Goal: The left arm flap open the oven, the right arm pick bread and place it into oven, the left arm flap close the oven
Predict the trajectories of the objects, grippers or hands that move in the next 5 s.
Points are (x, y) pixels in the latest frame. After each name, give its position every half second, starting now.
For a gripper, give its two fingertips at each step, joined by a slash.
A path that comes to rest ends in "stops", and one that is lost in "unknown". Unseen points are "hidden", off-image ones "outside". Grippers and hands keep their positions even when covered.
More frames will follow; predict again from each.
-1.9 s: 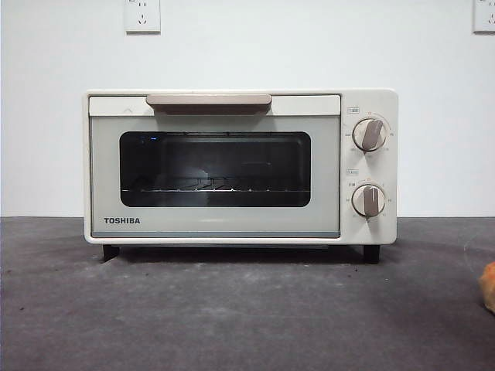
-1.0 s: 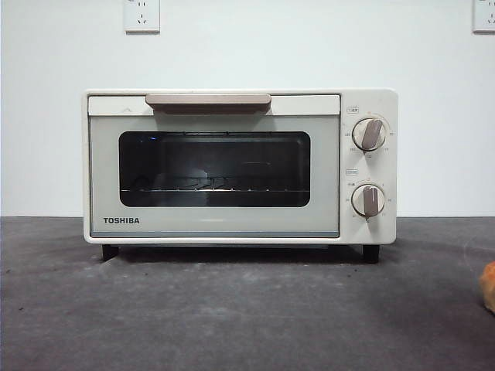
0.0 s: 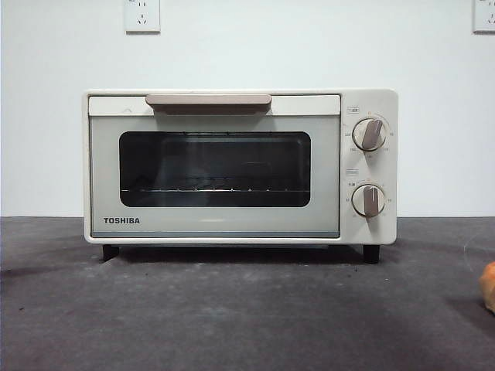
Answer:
golden bread roll: (490, 288) (490, 288) (490, 288) (490, 288) (490, 288) (490, 288) (490, 288) (490, 288) (490, 289) (489, 248) (483, 130)
right gripper: outside outside outside outside outside outside outside (491, 269)/(493, 271) (493, 288)/(493, 291) (493, 263)/(493, 267) outside

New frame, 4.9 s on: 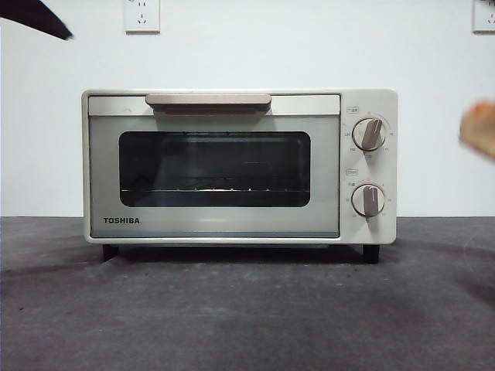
golden bread roll: (483, 130) hidden hidden hidden hidden hidden hidden hidden hidden (422, 6) (308, 99)
oven door with window and brown handle: (214, 165) (214, 165) (214, 165) (214, 165) (213, 165) (210, 172) (206, 189) (202, 234) (201, 262) stops
left gripper: (67, 39)/(72, 36) (147, 56)/(158, 46) (187, 83)/(194, 76) (194, 95)/(200, 90) (195, 101)/(201, 96) (196, 127)/(203, 121) (181, 173)/(189, 166) (163, 214)/(171, 207) (152, 193)/(160, 186) outside outside

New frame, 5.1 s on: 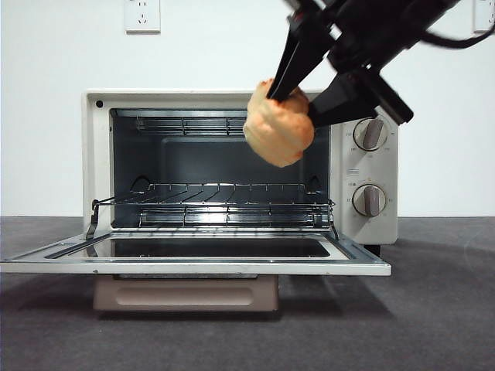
golden bread roll: (278, 124) (259, 164) (260, 170) (254, 176) (252, 179) (252, 179) (253, 178) (254, 169) stops
oven door with window and brown handle: (201, 263) (201, 263) (201, 263) (201, 263) (201, 263) (201, 263) (201, 258) (207, 202) (213, 166) stops
left gripper: outside outside outside (8, 22)/(18, 15) (14, 109)/(21, 102) outside (9, 284)/(17, 276) (48, 205)/(54, 199) (83, 121)/(87, 117) (100, 72)/(103, 69) outside
right gripper: (272, 99)/(302, 124) (250, 151)/(279, 163) (252, 142)/(296, 163) (290, 63)/(357, 100) outside outside outside outside outside outside outside

